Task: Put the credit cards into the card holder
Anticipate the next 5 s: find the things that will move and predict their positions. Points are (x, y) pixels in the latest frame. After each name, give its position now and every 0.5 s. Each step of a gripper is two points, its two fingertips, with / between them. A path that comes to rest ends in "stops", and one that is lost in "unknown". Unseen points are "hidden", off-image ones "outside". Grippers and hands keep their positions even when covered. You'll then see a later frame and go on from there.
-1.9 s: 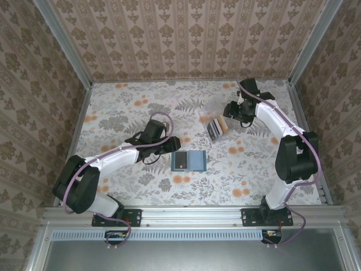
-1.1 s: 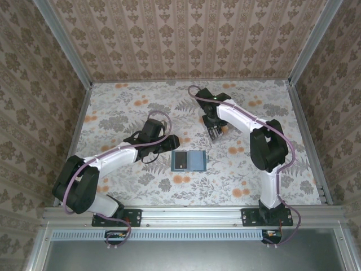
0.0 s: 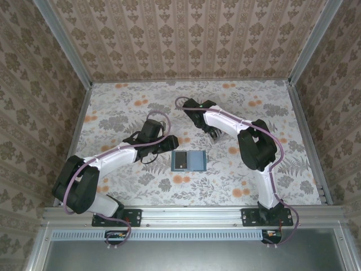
white card with black stripe: (215, 130) (215, 130) (215, 130) (216, 129) (216, 129) (216, 129) (217, 128) (217, 127) (218, 125) (202, 129) (186, 133)
robot's left gripper: (167, 146)/(176, 143) (167, 146)/(176, 143) (167, 146)/(176, 144) (167, 146)/(176, 144) (167, 147)/(176, 144) (167, 147)/(176, 144) (167, 147)/(176, 144) (167, 147)/(176, 144) (167, 147)/(176, 144) (167, 144)/(176, 140) (175, 130)/(181, 126)
robot's right gripper: (218, 124)/(222, 122) (219, 124)/(220, 123) (217, 123)/(218, 123) (217, 125)/(218, 124) (217, 125)/(219, 124) (218, 126)/(219, 125) (218, 125)/(219, 125) (220, 124)/(220, 124) (221, 120)/(222, 120) (210, 124)/(210, 124) (191, 131)/(191, 131)

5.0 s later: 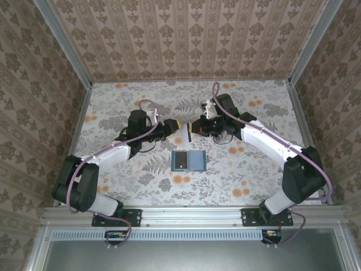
white card with black stripe: (186, 133) (185, 128) (186, 128) (182, 135) (181, 152) (182, 156) (184, 159) (186, 159) (187, 160) (189, 160) (190, 160)
robot's left gripper: (176, 130)/(181, 126) (180, 130)/(182, 127) (182, 128)/(182, 128) (178, 134)/(178, 134) (179, 150)/(179, 150) (180, 154)/(180, 154) (182, 156)/(182, 156) (183, 157)/(183, 157) (183, 159)/(183, 159) (187, 159)/(188, 159) (185, 160)/(190, 159)
robot's right gripper: (190, 130)/(191, 131) (190, 126)/(191, 126) (191, 127)/(192, 127) (197, 134)/(199, 136) (198, 156)/(199, 156) (207, 160)/(208, 160) (207, 160)/(208, 161) (207, 161)/(208, 161) (207, 161)/(207, 161) (206, 161)/(207, 161) (203, 160)/(203, 160)

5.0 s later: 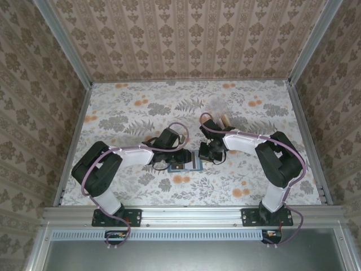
robot's left gripper: (185, 160)/(190, 159) (186, 160)/(193, 159) (184, 160)/(192, 160) (184, 160)/(192, 160) (180, 156)/(189, 156) (171, 144)/(183, 143) stops
robot's right gripper: (203, 160)/(203, 160) (203, 160)/(203, 160) (202, 160)/(203, 160) (202, 159)/(203, 160) (205, 144)/(211, 145) (227, 118)/(235, 118) (225, 120)/(235, 119) (226, 123)/(236, 121) (228, 121)/(237, 120) stops

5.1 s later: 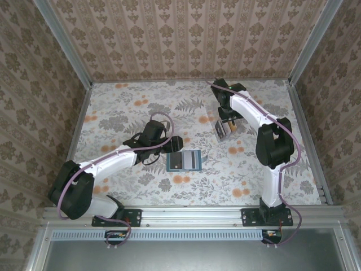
orange card: (230, 124) (230, 124) (231, 124) (232, 124) (232, 123) (233, 123) (234, 123) (236, 121) (226, 131) (214, 143) (201, 156)
clear plastic card box: (222, 120) (222, 120) (223, 120) (224, 119) (225, 119) (226, 119) (228, 118) stops
robot's left gripper: (169, 144)/(180, 143) (169, 144)/(181, 143) (169, 145)/(181, 144) (169, 146)/(181, 144) (169, 146)/(181, 145) (169, 146)/(181, 145) (170, 146)/(181, 145) (168, 146)/(180, 145) (161, 148)/(173, 145) (161, 154)/(172, 151) (162, 156)/(172, 154)
robot's right gripper: (229, 119)/(239, 117) (229, 119)/(240, 116) (230, 121)/(241, 118) (232, 120)/(241, 117) (234, 119)/(239, 117) (235, 118)/(238, 117) (235, 117)/(236, 117) (233, 117)/(233, 117) (224, 123)/(225, 123) (204, 147)/(204, 147) (201, 153)/(202, 153)

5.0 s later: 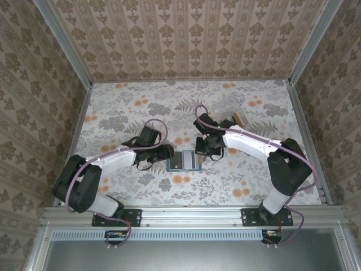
white card with black stripe: (191, 160) (190, 160) (188, 159) (184, 159) (179, 160) (176, 160) (175, 161) (174, 161) stops
orange card: (201, 156) (198, 158) (195, 156) (186, 150) (189, 151) (189, 153) (187, 156) (185, 159) (184, 160) (184, 159) (182, 158)
robot's right gripper: (201, 153)/(202, 153) (199, 155)/(200, 155) (195, 151)/(195, 151) (188, 147)/(188, 147) (187, 149)/(187, 149) (200, 146)/(200, 146) (193, 153)/(193, 153) (189, 158)/(189, 159) (187, 159)/(187, 159) (187, 157)/(187, 157) (185, 155)/(185, 155)

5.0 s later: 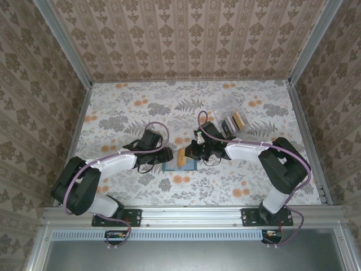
orange card: (182, 158) (181, 159) (179, 160) stops
robot's right gripper: (185, 155)/(185, 155) (184, 157)/(184, 158) (183, 159)/(183, 159) (177, 158)/(178, 158) (177, 158)/(181, 159) (179, 158)/(180, 158) (179, 158)/(183, 159) (191, 160)/(193, 161) (202, 143)/(207, 143) (220, 127)/(228, 127) (224, 129)/(231, 127)

